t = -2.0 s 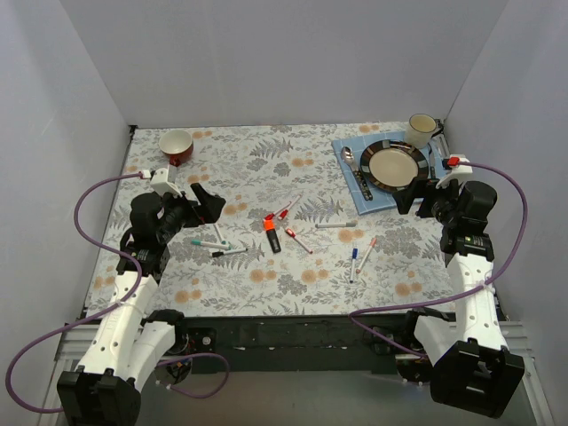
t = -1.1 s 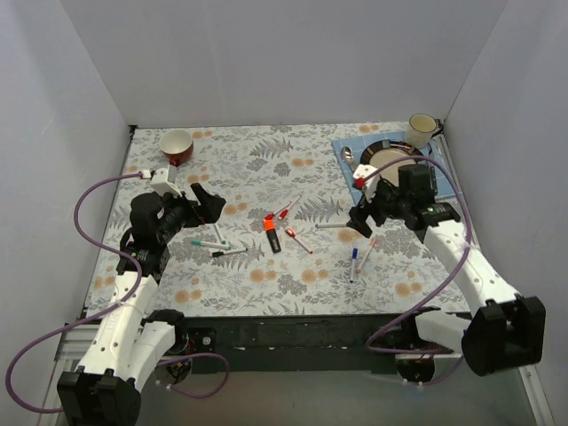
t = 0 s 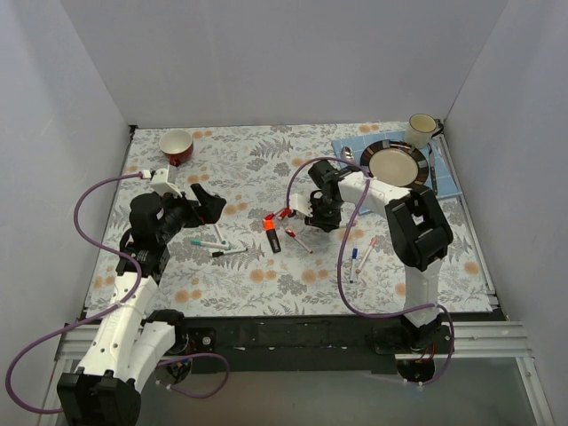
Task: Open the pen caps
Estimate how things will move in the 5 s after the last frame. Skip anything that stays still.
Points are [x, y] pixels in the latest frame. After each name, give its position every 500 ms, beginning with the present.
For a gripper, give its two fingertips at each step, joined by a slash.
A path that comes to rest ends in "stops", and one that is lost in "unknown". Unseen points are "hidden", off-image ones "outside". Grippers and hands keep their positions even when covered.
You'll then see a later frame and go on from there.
white pen with grey cap: [335, 225] [336, 224] [338, 210] [340, 217] [341, 212] [342, 209] [345, 207] [347, 207] [348, 207] [350, 210] [354, 215]
grey pen cap: [351, 224] [349, 227] [345, 221] [341, 233] [340, 228] [340, 225] [341, 224] [342, 224] [343, 224] [344, 227] [344, 231]
robot's left gripper: [198, 202]/[225, 199] [212, 204]/[234, 201] [268, 228]/[283, 226] [311, 228]/[327, 228] [333, 229]/[343, 228] [343, 227]/[348, 227] [344, 231]/[349, 231] [347, 230]/[348, 230] [348, 230]/[349, 230] [349, 237]/[350, 236] [346, 239]/[347, 239]
robot's right gripper: [326, 231]/[326, 226] [322, 226]/[322, 226] [329, 200]/[329, 200] [339, 202]/[339, 202] [342, 198]/[342, 198] [344, 200]/[344, 200] [349, 197]/[349, 197] [349, 197]/[349, 197] [346, 201]/[348, 201] [344, 205]/[344, 205] [352, 210]/[352, 210]

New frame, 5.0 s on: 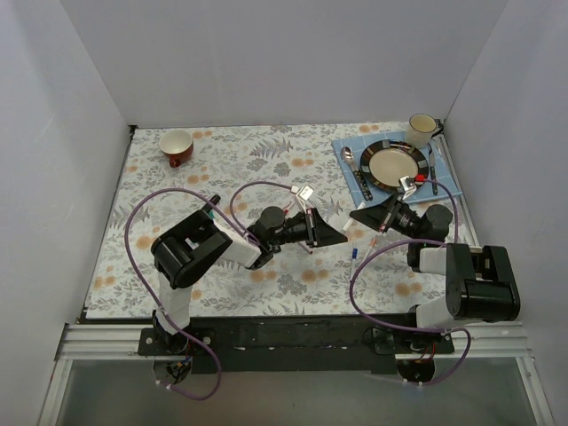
white pen with grey cap: [354, 216] [361, 209] [368, 203] [374, 197] [384, 205] [394, 213] [406, 227] [415, 232] stops
grey pen cap: [344, 231] hidden hidden hidden hidden hidden [248, 180] stops
robot's left gripper: [345, 239]/[347, 239] [334, 261]/[335, 260] [277, 181]/[279, 180] [254, 173]/[258, 171] [241, 171]/[253, 167] [212, 160]/[241, 154] [209, 203]/[236, 202] [205, 197]/[234, 198] [206, 198]/[234, 199] [213, 200]/[240, 203] [226, 215]/[249, 209]
robot's right gripper: [352, 211]/[352, 211] [373, 196]/[373, 196] [374, 187]/[374, 187] [373, 191]/[373, 191] [374, 188]/[374, 188] [397, 196]/[397, 195] [405, 224]/[405, 224] [413, 230]/[413, 230] [417, 225]/[422, 227] [416, 215]/[426, 218] [369, 211]/[376, 204]

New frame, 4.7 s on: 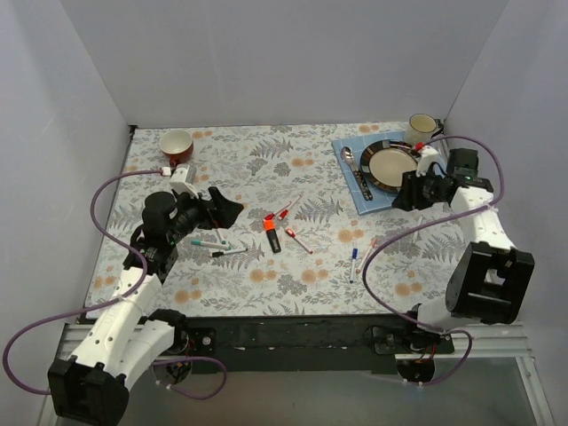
black and orange highlighter: [272, 236] [272, 236] [272, 236] [272, 236] [272, 236] [267, 241] [275, 236] [305, 235] [323, 233] [330, 232] [332, 236]
orange highlighter cap: [268, 224] [268, 224] [268, 224] hidden [268, 224] hidden hidden hidden hidden hidden [324, 227]
robot's left gripper: [217, 203]/[242, 205] [243, 233]/[269, 224] [256, 229]/[275, 221] [258, 230]/[273, 225] [261, 225]/[272, 221] [258, 230]/[265, 227] [261, 222]/[269, 219] [302, 214]/[310, 211] [313, 212]/[321, 209] [310, 218]/[327, 208] [304, 223]/[324, 218]
robot's right gripper: [392, 204]/[401, 201] [367, 216]/[374, 208] [367, 213]/[374, 204] [367, 212]/[375, 203] [367, 213]/[375, 204] [367, 213]/[374, 204] [352, 222]/[357, 212] [317, 242]/[321, 231] [313, 239]/[319, 230] [316, 236]/[318, 235] [321, 241]/[321, 239]

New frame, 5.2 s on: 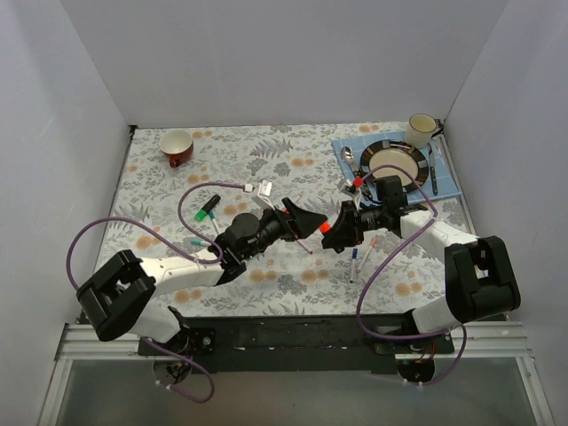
black and orange highlighter: [333, 238] [333, 240] [333, 241] [336, 234] [339, 228] [342, 221] [348, 215] [370, 206] [406, 218] [410, 232] [404, 235]
orange highlighter cap: [324, 227] [322, 225] [323, 225] hidden hidden hidden [248, 176] [247, 171] stops
robot's left gripper: [311, 218]/[327, 217] [327, 228]/[335, 233] [328, 227]/[331, 229] [318, 223]/[320, 224] [282, 167]/[284, 168] [249, 170]/[252, 168] [244, 178]/[250, 174] [234, 178]/[247, 172] [201, 167]/[229, 163] [202, 189]/[230, 188] [204, 190]/[232, 190]
robot's right gripper: [321, 243]/[321, 242] [321, 247]/[321, 245] [322, 248]/[321, 246] [316, 245]/[315, 244] [319, 246]/[318, 245] [332, 227]/[332, 225] [339, 222]/[340, 220] [359, 212]/[361, 210] [401, 221]/[404, 220] [404, 237]/[407, 237] [402, 237]/[410, 236]

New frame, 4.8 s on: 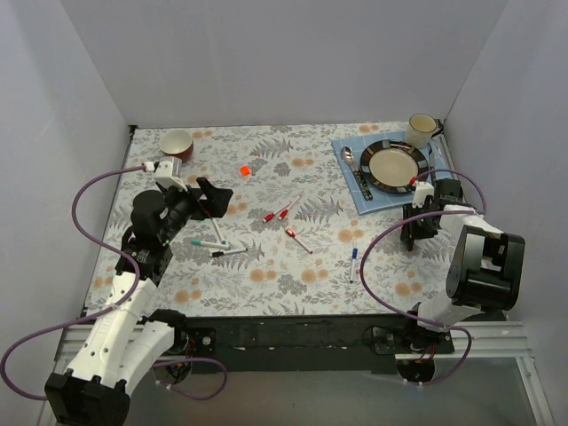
white pen with red cap: [278, 211] [278, 211] [278, 211] [278, 211] [278, 211] [278, 211] [283, 212] [303, 234] [323, 263] [327, 265] [330, 256]
red pen cap: [268, 217] [268, 217] [268, 217] [268, 217] hidden hidden hidden [293, 244] [311, 272] hidden [319, 256]
robot's left gripper: [203, 189]/[232, 190] [211, 197]/[238, 196] [235, 223]/[260, 222] [253, 222]/[269, 229] [260, 217]/[269, 223] [264, 219]/[268, 221] [258, 217]/[262, 219] [289, 247]/[292, 249] [306, 277]/[309, 278] [311, 276]/[313, 277] [298, 238]/[314, 247]
robot's right gripper: [402, 237]/[410, 236] [406, 228]/[417, 225] [373, 223]/[382, 212] [367, 227]/[375, 216] [367, 227]/[374, 215] [366, 227]/[374, 215] [361, 235]/[368, 219] [341, 253]/[337, 226] [327, 270]/[317, 251] [323, 267]/[323, 266] [328, 255]/[328, 255]

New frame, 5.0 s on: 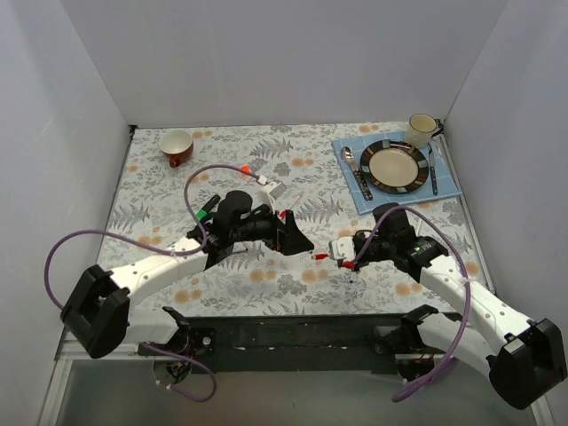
white pen with red cap: [330, 256] [328, 239] [327, 226] [331, 223] [335, 217] [331, 210] [327, 204] [334, 219] [348, 220] [353, 217] [362, 215]
red pen cap: [319, 256] [319, 233] [320, 215] [324, 213] [327, 207] [323, 199] [319, 192] [252, 138] [224, 139] [235, 166] [241, 175]
robot's left gripper: [297, 238]/[314, 247] [307, 212]/[322, 216] [314, 205]/[325, 205] [323, 205]/[325, 205] [324, 194]/[327, 194] [319, 186]/[322, 186] [314, 181]/[317, 181] [224, 114]/[228, 112] [219, 127]/[222, 125] [232, 169]/[235, 167] [231, 175]/[243, 168]
robot's right gripper: [328, 255]/[328, 255] [318, 237]/[318, 237] [320, 226]/[320, 226] [322, 225]/[322, 225] [327, 215]/[327, 215] [325, 207]/[325, 207] [322, 204]/[322, 204] [326, 222]/[326, 222] [340, 219]/[340, 219] [346, 216]/[346, 216] [352, 214]/[352, 214]

